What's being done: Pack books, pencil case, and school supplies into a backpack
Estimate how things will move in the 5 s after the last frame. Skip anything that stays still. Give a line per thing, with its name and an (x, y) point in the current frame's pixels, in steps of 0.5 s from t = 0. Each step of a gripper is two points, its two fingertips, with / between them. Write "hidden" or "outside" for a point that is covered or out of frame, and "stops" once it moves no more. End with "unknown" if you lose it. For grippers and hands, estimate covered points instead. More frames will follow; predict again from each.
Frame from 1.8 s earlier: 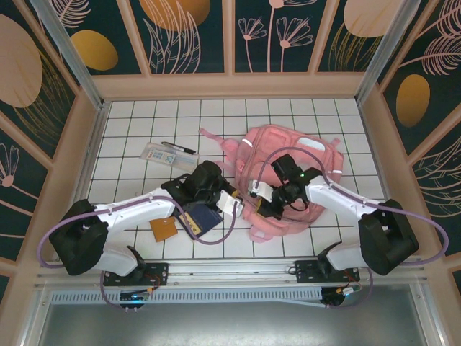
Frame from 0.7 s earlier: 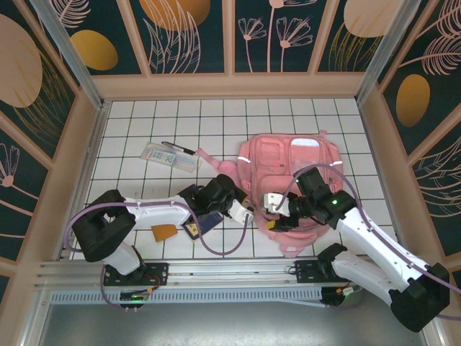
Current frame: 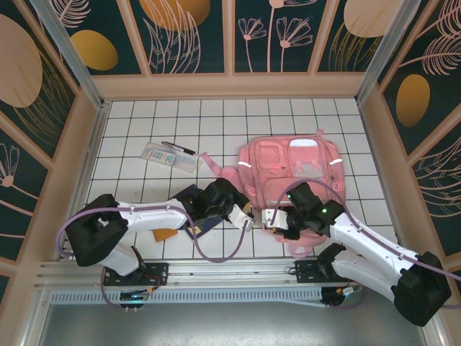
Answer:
pink backpack: (291, 189) (295, 189) (296, 189) (292, 189) (287, 187) (282, 186) (283, 179) (284, 173) (284, 167) (284, 163) (283, 163)
robot's left gripper: (249, 202)/(249, 202) (248, 196)/(248, 196) (233, 166)/(231, 174) (237, 142)/(245, 154) (288, 195)/(291, 212) (288, 201)/(288, 220) (284, 187)/(284, 188) (280, 155)/(280, 155) (278, 147)/(281, 157) (242, 153)/(257, 172) (190, 212)/(208, 210)
robot's right gripper: (269, 227)/(269, 227) (280, 234)/(280, 233) (278, 237)/(271, 225) (282, 167)/(305, 161) (311, 192)/(327, 208) (310, 197)/(310, 197) (308, 172)/(308, 172) (310, 145)/(321, 159) (311, 163)/(325, 172) (261, 187)/(275, 188) (218, 203)/(226, 200)

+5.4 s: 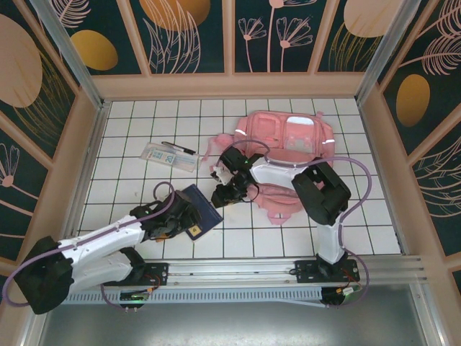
pink backpack: (283, 163) (283, 163) (283, 163) (283, 163) (283, 163) (283, 163) (283, 163) (285, 159) (287, 154) (283, 156) (279, 158)
dark blue book: (194, 212) (194, 211) (197, 208) (255, 164) (312, 130) (355, 137) (344, 139) (335, 142) (289, 154) (281, 157) (273, 161)
robot's left gripper: (182, 226)/(196, 218) (185, 228)/(189, 225) (187, 224)/(195, 219) (209, 168)/(225, 173) (250, 135)/(260, 160) (261, 152)/(265, 174) (260, 153)/(258, 176) (266, 168)/(265, 171) (269, 137)/(269, 137) (266, 117)/(266, 117) (263, 125)/(263, 125)
robot's right gripper: (213, 206)/(218, 204) (206, 211)/(212, 209) (209, 211)/(209, 211) (265, 151)/(266, 150) (316, 144)/(318, 145) (346, 149)/(347, 150) (336, 150)/(338, 151) (328, 153)/(329, 154) (292, 170)/(293, 170) (278, 195)/(278, 196) (278, 170)/(279, 170)

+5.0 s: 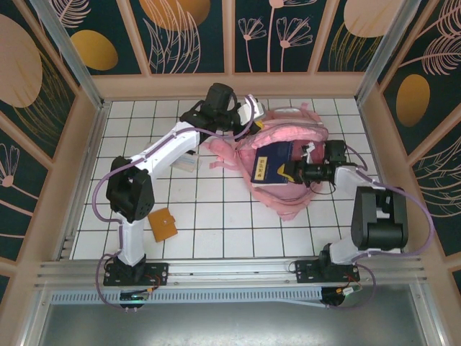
pink backpack: (279, 158) (278, 152) (278, 152) (278, 152) (278, 152) (277, 152) (276, 152) (274, 151) (274, 151) (272, 151) (269, 151)
dark blue book: (273, 161) (272, 150) (279, 149) (278, 149) (276, 146) (274, 144) (272, 143) (269, 139) (268, 137) hidden hidden
robot's left gripper: (263, 125)/(263, 125) (262, 123)/(262, 123) (262, 123)/(262, 123) (262, 123)/(262, 123) (262, 125)/(262, 125) (262, 125)/(262, 125) (261, 126)/(261, 126) (260, 128)/(260, 128) (260, 129)/(260, 129) (268, 141)/(269, 147) (223, 119)/(236, 124)
robot's right gripper: (278, 170)/(279, 171) (279, 154)/(283, 155) (292, 148)/(303, 153) (286, 169)/(292, 175) (284, 159)/(286, 160) (284, 147)/(291, 152) (286, 163)/(290, 167) (279, 157)/(280, 158) (285, 144)/(288, 146) (298, 158)/(305, 161) (280, 170)/(290, 172)

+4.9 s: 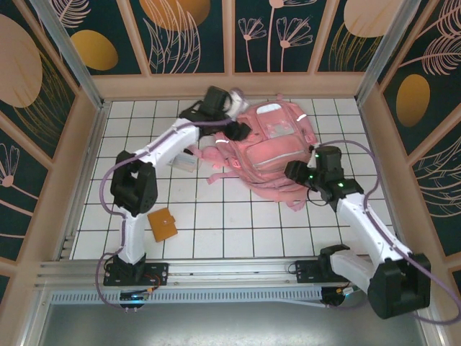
pink backpack: (269, 151) (270, 150) (271, 149) (260, 140) stops
robot's left gripper: (239, 121)/(250, 131) (217, 148)/(231, 144) (227, 151)/(227, 151) (236, 168)/(236, 168) (239, 163)/(239, 163) (240, 158)/(240, 158) (241, 158)/(241, 158) (238, 158)/(238, 158) (235, 163)/(235, 163) (235, 161)/(235, 161) (237, 159)/(237, 159)
robot's right gripper: (286, 167)/(296, 169) (273, 176)/(283, 177) (283, 172)/(291, 173) (293, 137)/(303, 140) (269, 175)/(278, 176) (245, 175)/(256, 174) (247, 165)/(247, 165) (261, 166)/(261, 166) (241, 178)/(250, 176) (239, 169)/(249, 170) (246, 166)/(246, 166)

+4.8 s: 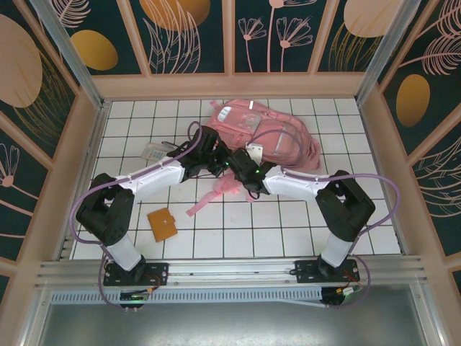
pink backpack: (261, 140) (262, 139) (265, 139) (274, 148) (281, 161) (277, 162) (277, 160) (277, 147) (277, 147) (270, 149) (267, 148)
robot's left gripper: (236, 159)/(236, 159) (237, 159)/(237, 159) (235, 161)/(235, 161) (238, 136)/(241, 135) (206, 159)/(217, 153) (231, 168)/(238, 162) (231, 164)/(231, 164) (232, 143)/(232, 143) (210, 138)/(220, 134) (215, 166)/(225, 159) (214, 166)/(214, 166)
robot's right gripper: (241, 166)/(250, 167) (255, 167)/(256, 167) (281, 175)/(281, 175) (267, 185)/(267, 185) (237, 193)/(237, 193) (230, 194)/(231, 194) (239, 196)/(239, 196) (267, 196)/(267, 196) (238, 188)/(239, 188) (221, 188)/(221, 188) (226, 195)/(227, 195)

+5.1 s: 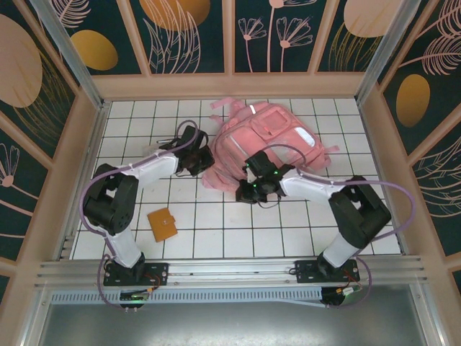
robot's left gripper: (211, 163)/(211, 163) (209, 147)/(209, 147) (211, 147)/(211, 147) (220, 172)/(227, 171) (250, 155)/(259, 168) (257, 170)/(260, 187) (262, 173)/(262, 173) (261, 161)/(261, 161) (261, 159)/(261, 159) stops
robot's right gripper: (235, 199)/(235, 199) (278, 197)/(278, 197) (285, 193)/(289, 194) (299, 171)/(310, 175) (313, 166)/(324, 171) (318, 162)/(329, 168) (306, 171)/(316, 173) (297, 163)/(304, 157) (296, 169)/(301, 162) (296, 166)/(299, 162) (298, 164)/(298, 164)

